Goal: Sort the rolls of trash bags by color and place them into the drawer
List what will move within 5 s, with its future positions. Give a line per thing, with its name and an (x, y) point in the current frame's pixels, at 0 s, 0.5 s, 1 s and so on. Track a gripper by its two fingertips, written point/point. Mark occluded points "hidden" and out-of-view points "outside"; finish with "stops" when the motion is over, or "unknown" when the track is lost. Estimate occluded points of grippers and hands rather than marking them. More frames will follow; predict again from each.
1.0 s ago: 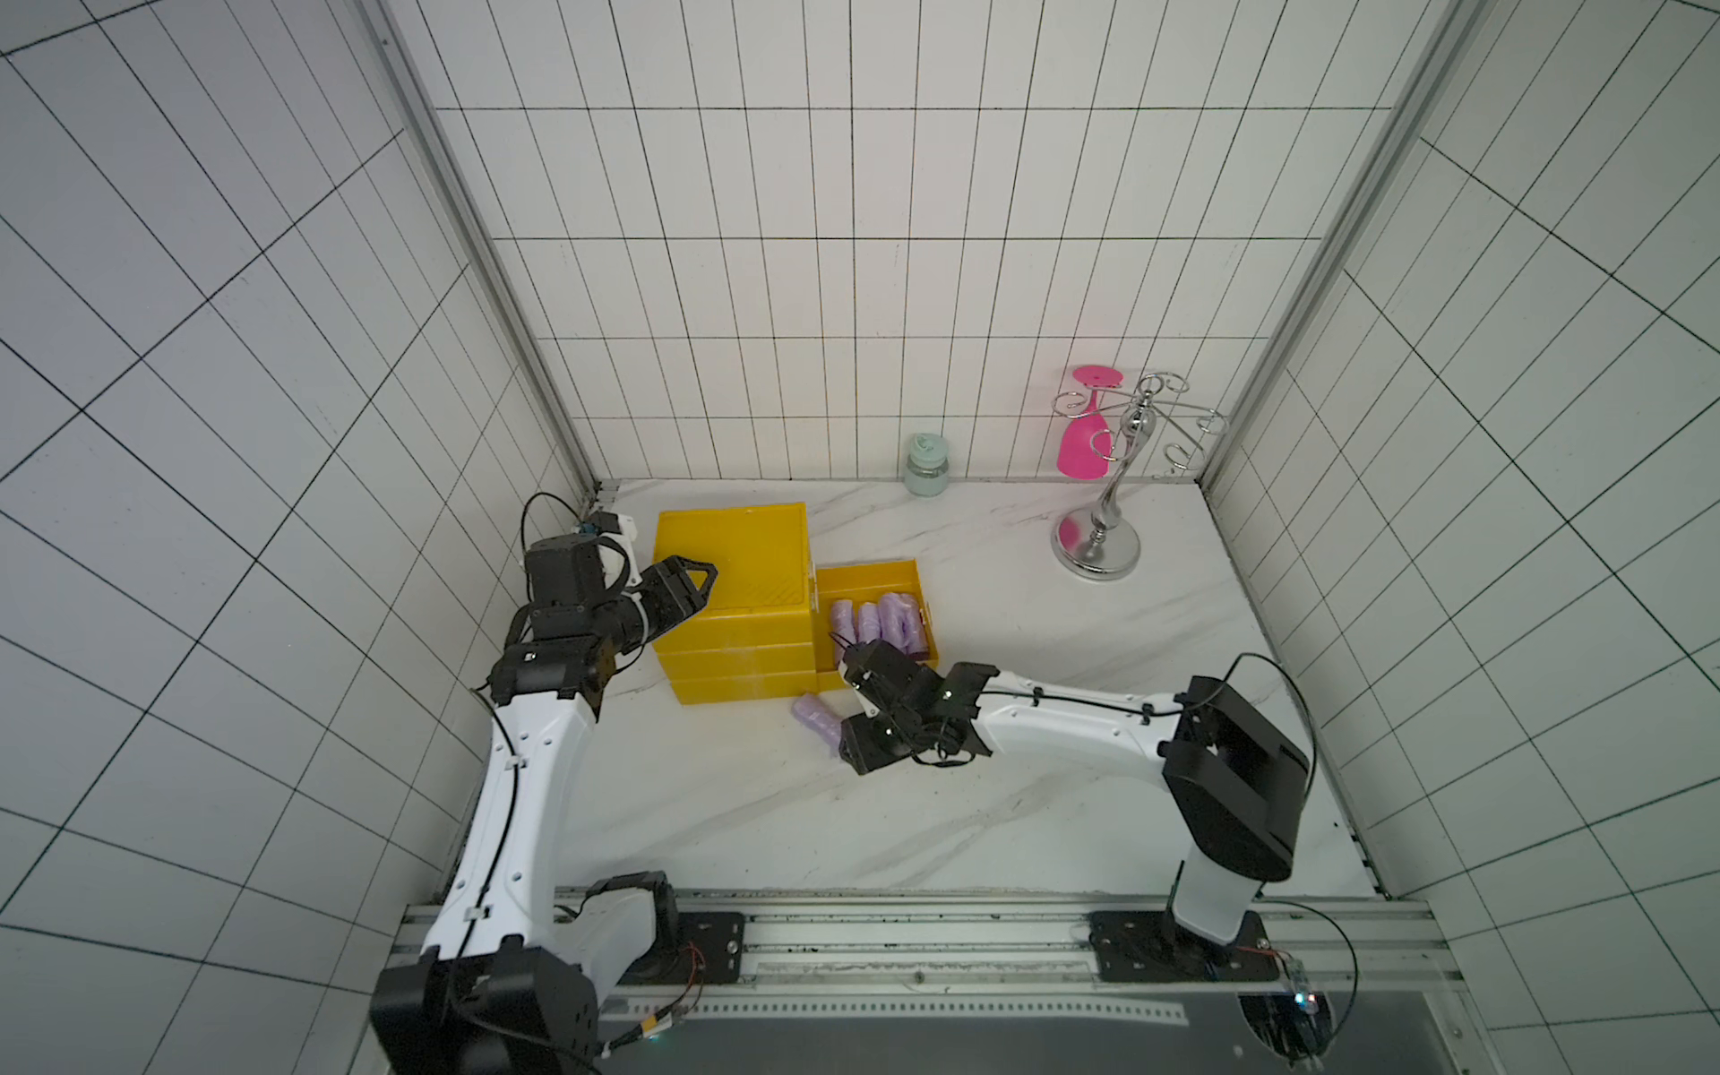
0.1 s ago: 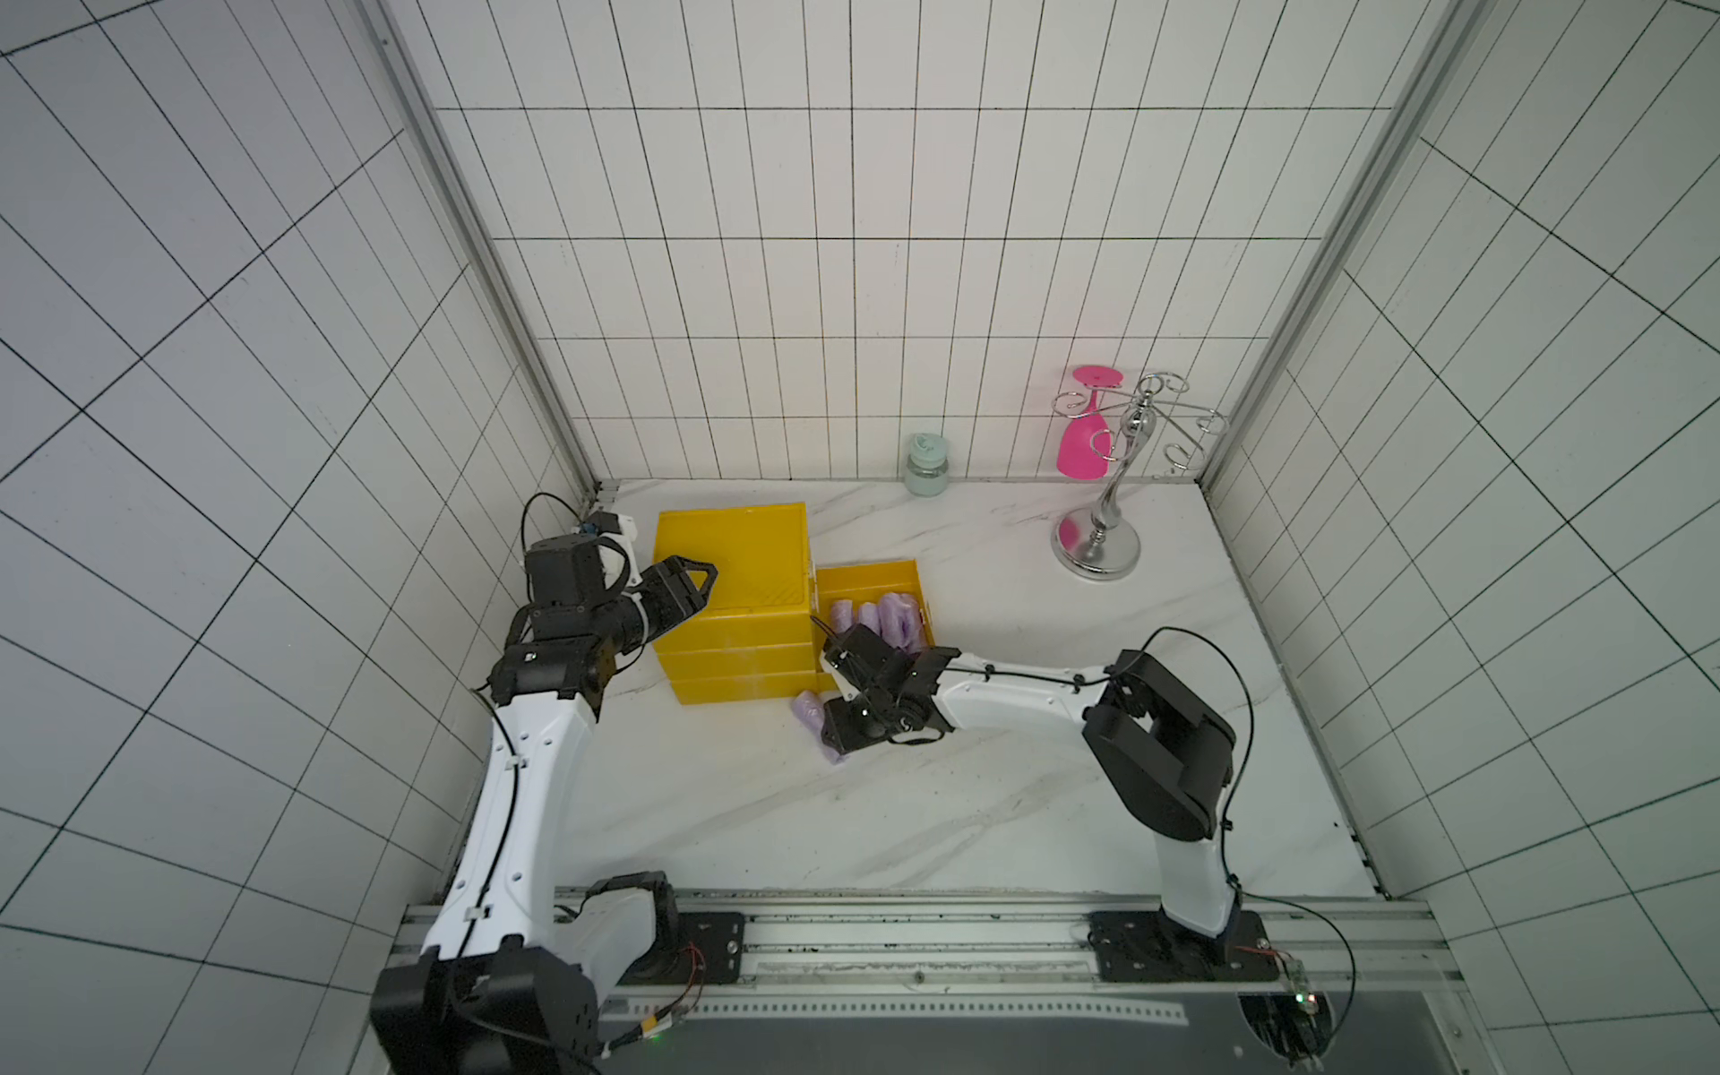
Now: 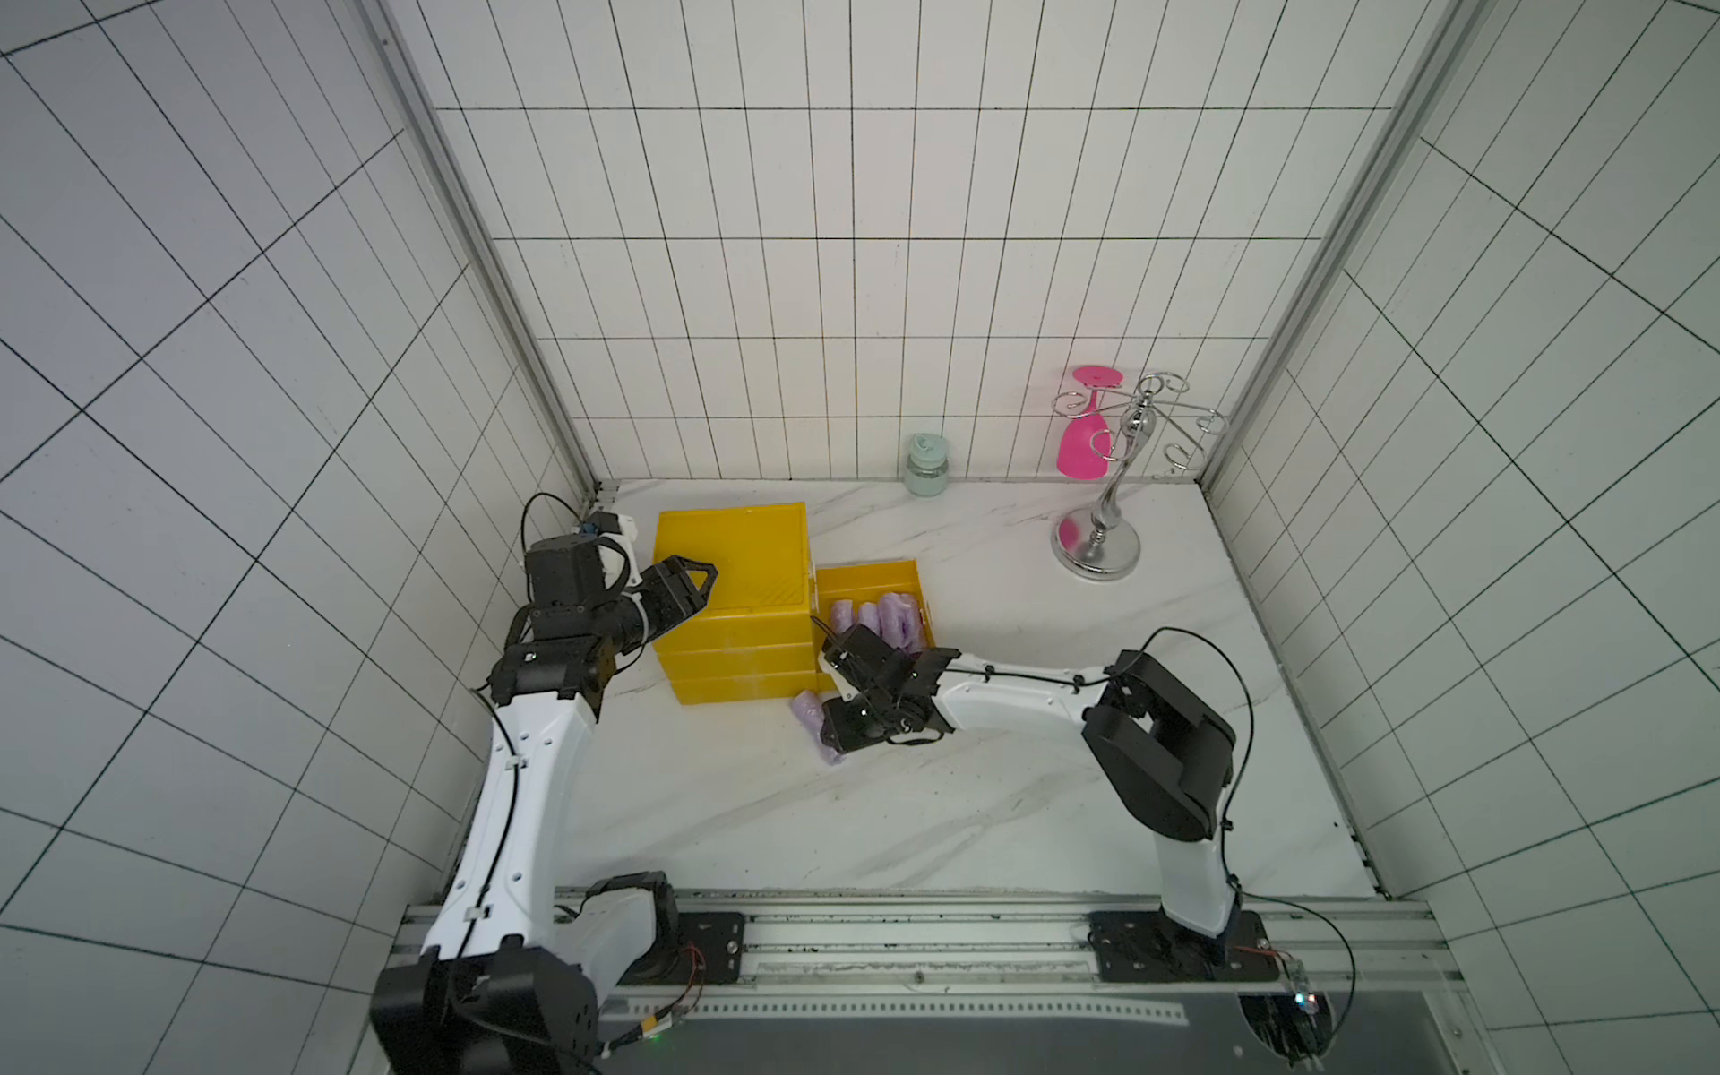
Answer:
purple trash bag roll: (817, 726) (836, 723) (906, 653) (850, 640) (841, 643) (830, 643) (822, 640) (822, 640) (822, 640) (819, 640) hidden
robot's left gripper: (681, 591)/(713, 571) (682, 591)/(713, 570) (682, 591)/(713, 570) (682, 591)/(713, 570) (682, 591)/(713, 570) (681, 591)/(712, 570) (647, 571)/(680, 547) (610, 603)/(635, 573) (629, 610)/(647, 584) stops
robot's right gripper: (826, 736)/(839, 732) (843, 735)/(853, 733) (909, 661)/(918, 662) (848, 644)/(855, 646) (827, 642)/(837, 647) (828, 624)/(848, 631) (924, 579)/(939, 581) (961, 603)/(972, 605) (947, 614)/(956, 617) (931, 615)/(940, 617) (896, 615)/(905, 617)

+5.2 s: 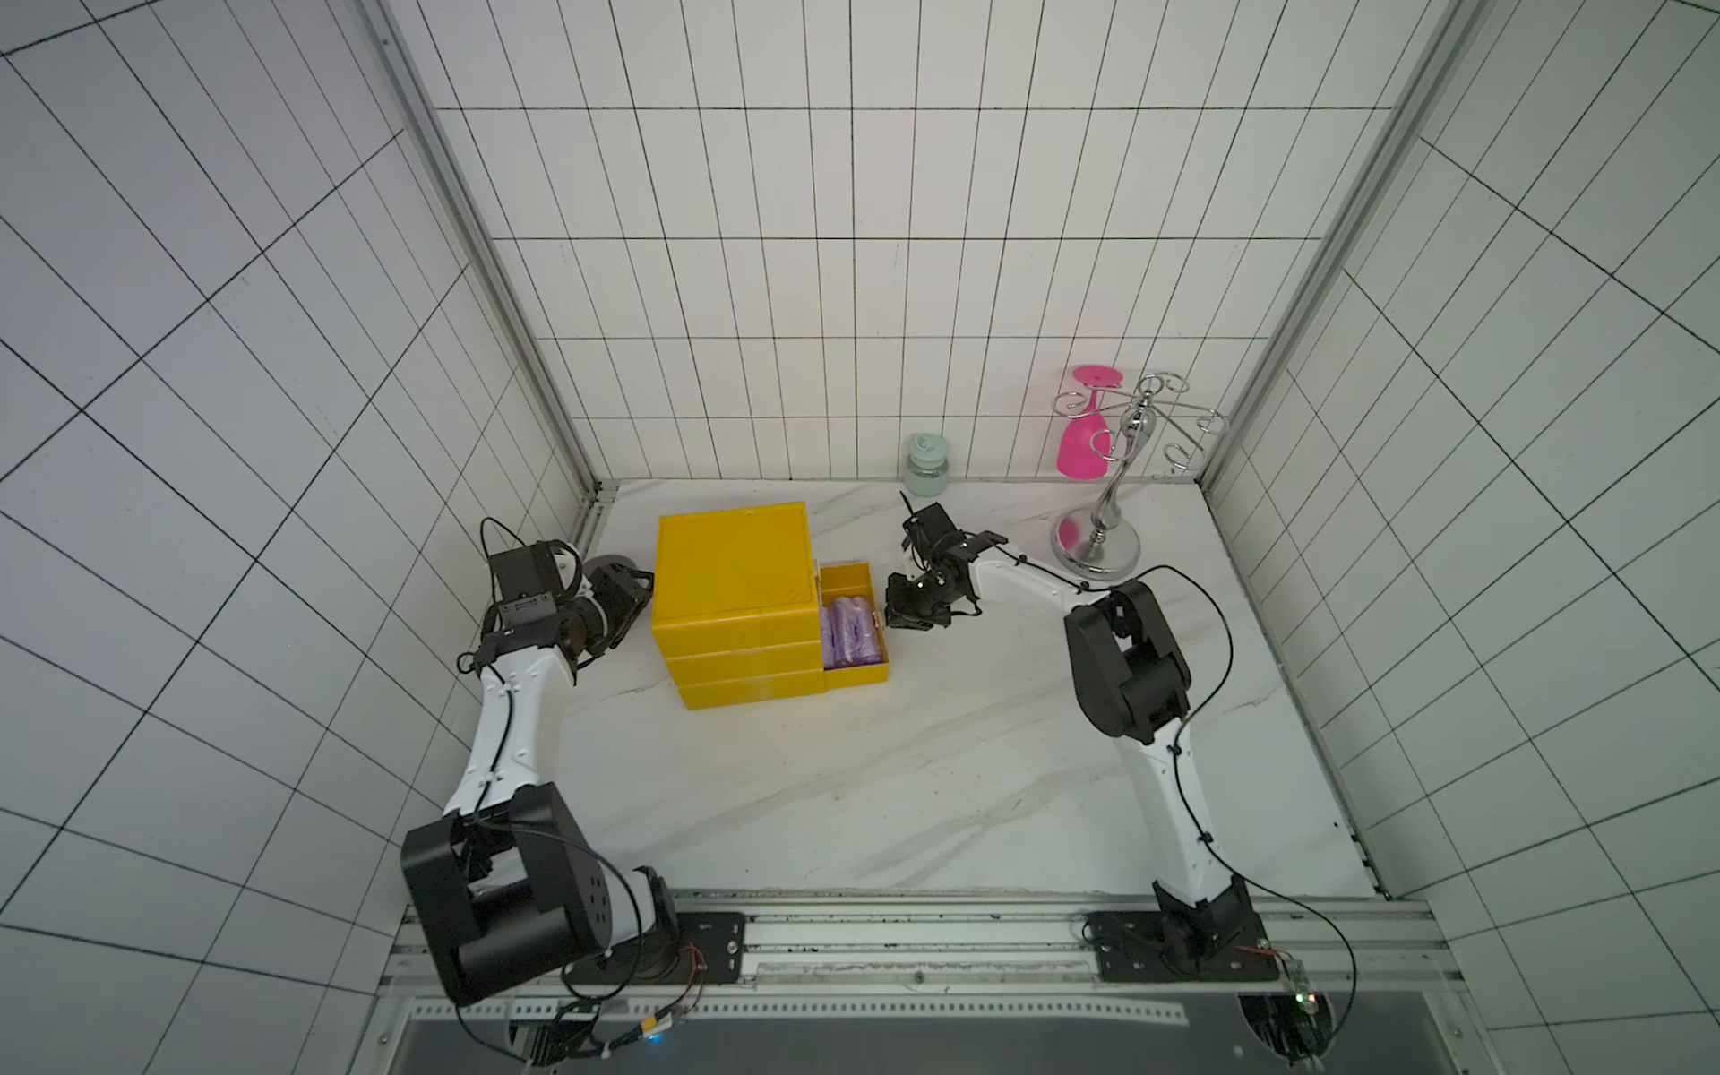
yellow drawer: (825, 629) (774, 637) (775, 634) (787, 632) stops
yellow drawer cabinet: (739, 605) (739, 605) (754, 602) (768, 599) (776, 597) stops
robot's left gripper: (638, 604)/(656, 578) (639, 603)/(657, 578) (658, 607)/(677, 583) (675, 612)/(693, 588) (689, 609)/(710, 585) (610, 587)/(642, 558) (553, 554)/(623, 518) (589, 635)/(653, 603) (624, 637)/(686, 615) (625, 612)/(688, 591) (627, 620)/(689, 599)
robot's right gripper: (881, 621)/(891, 624) (837, 628)/(846, 631) (831, 642)/(839, 646) (846, 650)/(854, 654) (862, 675)/(873, 679) (940, 608)/(965, 613) (1018, 547)/(1044, 550) (1081, 568)/(1154, 573) (1112, 620)/(1179, 629) stops

